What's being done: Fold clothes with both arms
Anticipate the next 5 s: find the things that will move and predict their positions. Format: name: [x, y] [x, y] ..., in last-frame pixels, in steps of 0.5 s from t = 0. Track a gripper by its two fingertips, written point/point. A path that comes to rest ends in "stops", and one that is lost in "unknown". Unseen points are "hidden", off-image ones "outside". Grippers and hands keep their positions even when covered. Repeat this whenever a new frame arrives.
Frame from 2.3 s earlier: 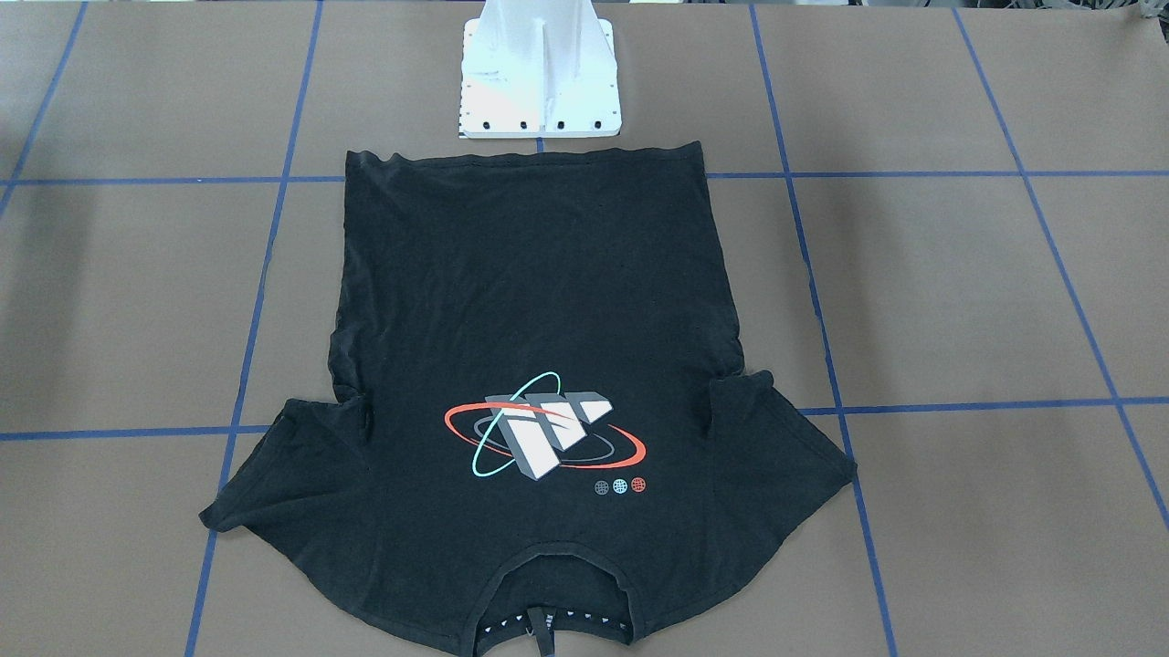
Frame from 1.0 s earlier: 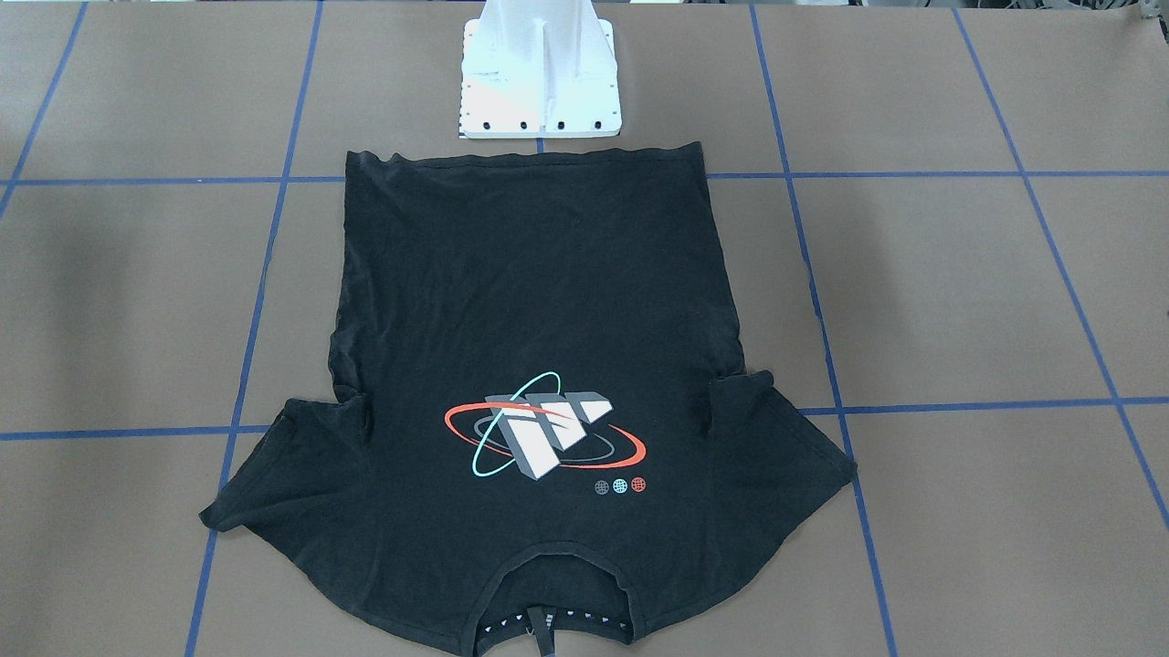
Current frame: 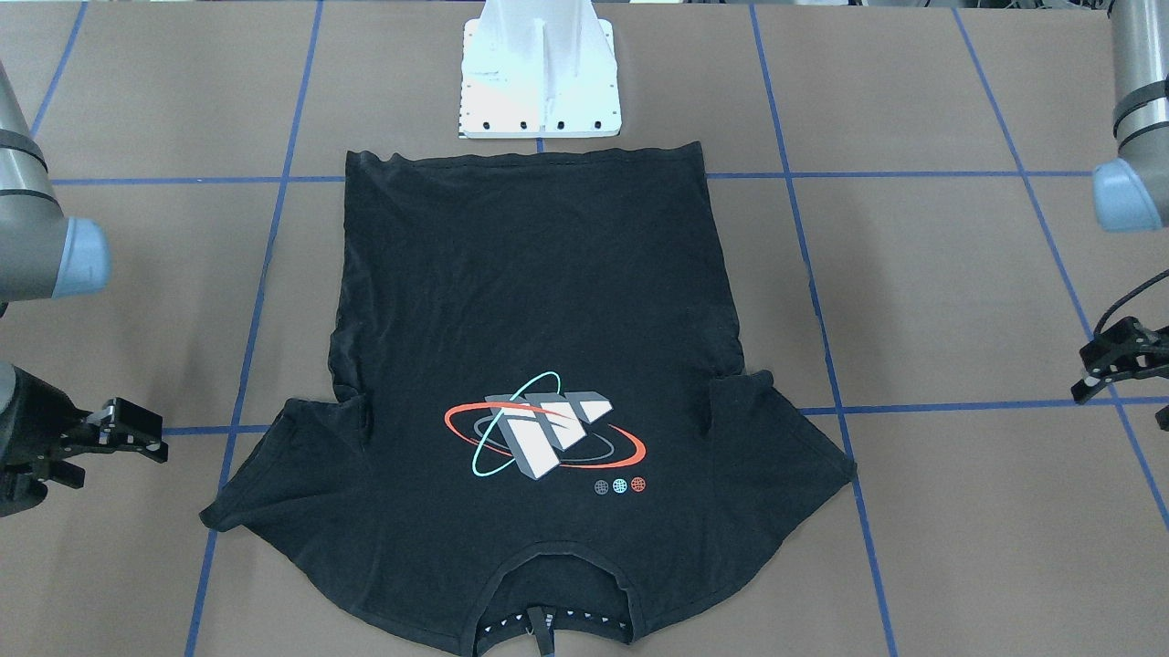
robot's left gripper: [1161, 421]/[1082, 396] [1106, 442]/[1035, 421] [1101, 445]/[1031, 423] stops
robot's right gripper: [161, 452]/[83, 475] [212, 491]/[135, 519] [248, 498]/[177, 527] [247, 503]/[184, 531] [231, 515]/[213, 523] [238, 518]/[238, 518] [282, 492]/[282, 492] [411, 466]/[411, 466] [470, 516]/[470, 516] [466, 529]/[464, 529] [490, 521]/[450, 530]

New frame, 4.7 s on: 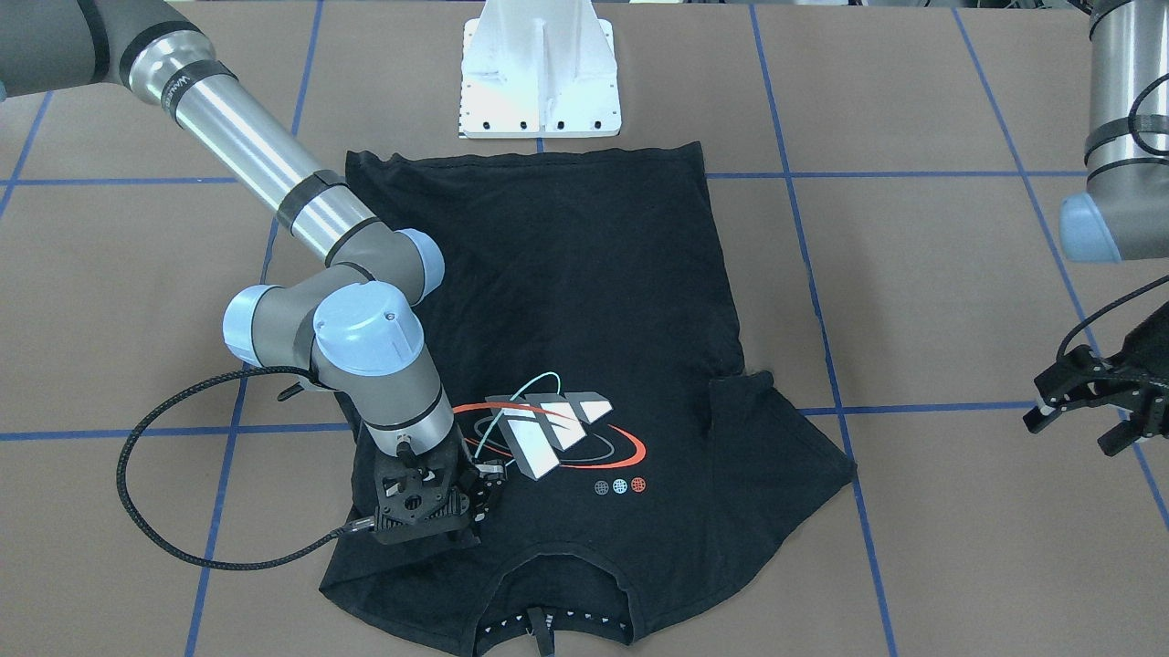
robot's left gripper: [1100, 448]/[1030, 427] [1078, 463]/[1006, 441] [956, 487]/[890, 469] [886, 480]/[830, 466] [865, 479]/[822, 470] [860, 481]/[824, 473] [855, 481]/[830, 475] [853, 480]/[833, 476] [843, 479]/[843, 479] [828, 474]/[828, 474] [748, 438]/[747, 438]
robot's right gripper: [470, 530]/[462, 531] [502, 497]/[437, 510] [504, 450]/[433, 469] [509, 436]/[437, 456] [497, 432]/[425, 452] [467, 407]/[397, 426] [462, 398]/[390, 417] [460, 399]/[388, 418] [459, 400]/[387, 418] [456, 401]/[385, 418] [446, 402]/[375, 419]

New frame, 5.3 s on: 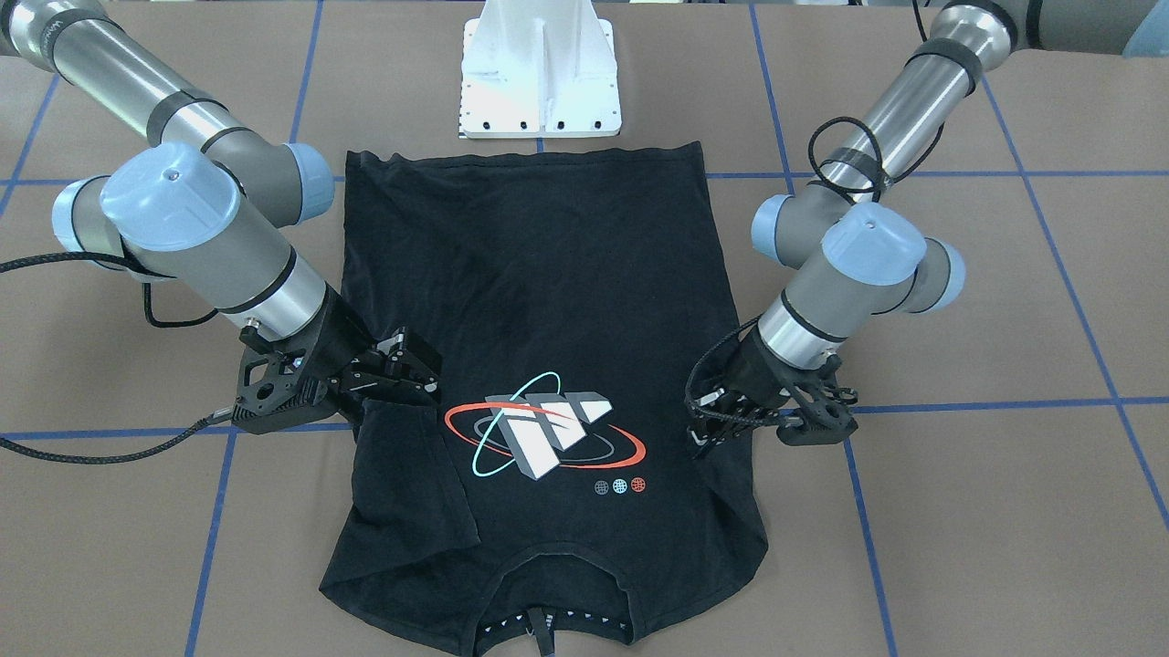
robot's left gripper: [695, 453]/[695, 453] [628, 505]/[628, 505] [617, 510]/[616, 510] [634, 500]/[603, 506] [691, 426]/[640, 427] [755, 318]/[710, 311] [786, 268]/[744, 255] stops
robot's right gripper: [436, 401]/[366, 418] [427, 402]/[357, 420] [420, 406]/[349, 422] [419, 407]/[348, 423] [405, 381]/[337, 394] [372, 308]/[313, 314] [385, 215]/[332, 217] [372, 167]/[322, 169] [378, 149]/[329, 153] [380, 147]/[333, 151] [381, 150]/[341, 153]

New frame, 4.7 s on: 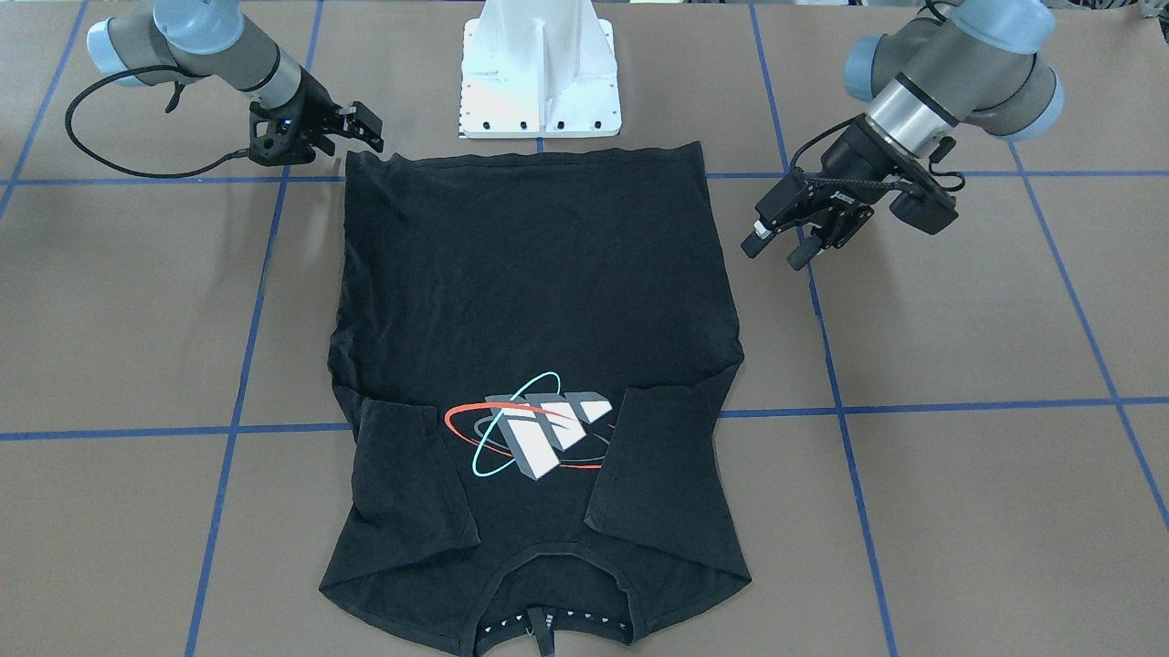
robot's left gripper: [789, 267]/[747, 255] [790, 269]/[748, 257] [794, 270]/[752, 258] [795, 270]/[753, 259] [796, 270]/[754, 259] [796, 270]/[754, 259] [797, 270]/[755, 259] [798, 254]/[758, 243] [771, 199]/[736, 190] [723, 161]/[690, 155] [710, 151]/[677, 147]
robot's right gripper: [380, 148]/[336, 152] [381, 152]/[341, 155] [381, 155]/[344, 157] [376, 155]/[353, 156] [370, 153]/[361, 154] [368, 153]/[362, 154] [367, 153]/[364, 153] [368, 155]/[365, 155] [380, 155]/[378, 156] [390, 143]/[388, 143] [389, 143]/[386, 143]

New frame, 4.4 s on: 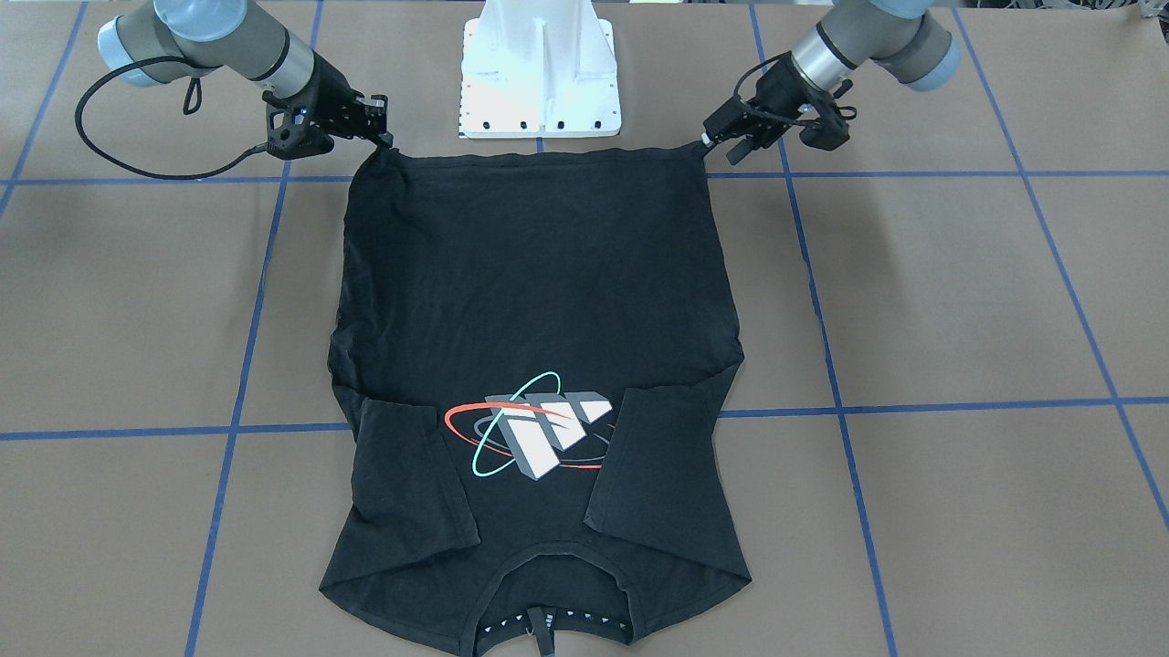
robot's left gripper: [727, 164]/[694, 158] [710, 151]/[677, 147] [702, 150]/[670, 148] stops

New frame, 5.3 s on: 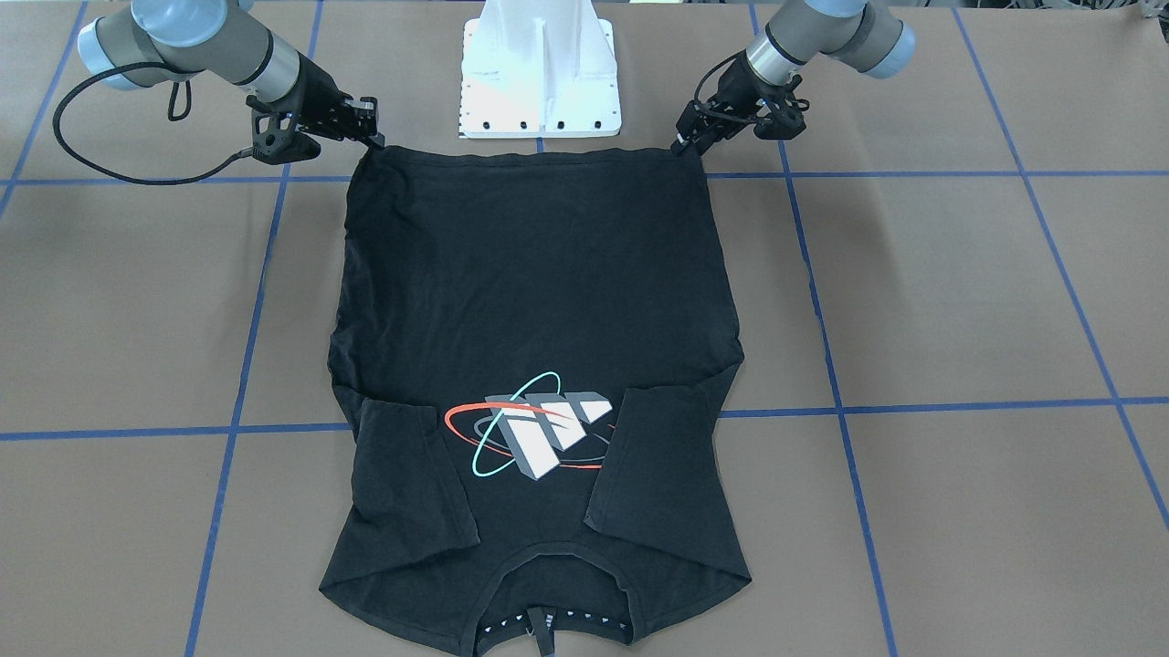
black printed T-shirt: [537, 394] [537, 394] [537, 394] [537, 394] [537, 390] [538, 362] [539, 325] [540, 287] [544, 311] [546, 339] [546, 356]
robot's left gripper: [693, 154]/[672, 154] [694, 155]/[673, 155] [693, 156]/[675, 157] [684, 155]/[683, 155] [681, 141]/[679, 141] [694, 97]/[693, 97] [688, 36]/[686, 36] [698, 45]/[697, 45] [719, 88]/[718, 87] [753, 171]/[752, 170] [766, 275]/[765, 275]
robot's right gripper: [382, 144]/[379, 145] [382, 145]/[379, 145] [381, 145]/[378, 146] [381, 145]/[378, 145] [377, 144]/[374, 144] [352, 126]/[349, 126] [331, 71]/[329, 71] [313, 71]/[310, 72] [326, 152]/[323, 153] [317, 234]/[314, 235] [336, 359]/[334, 360]

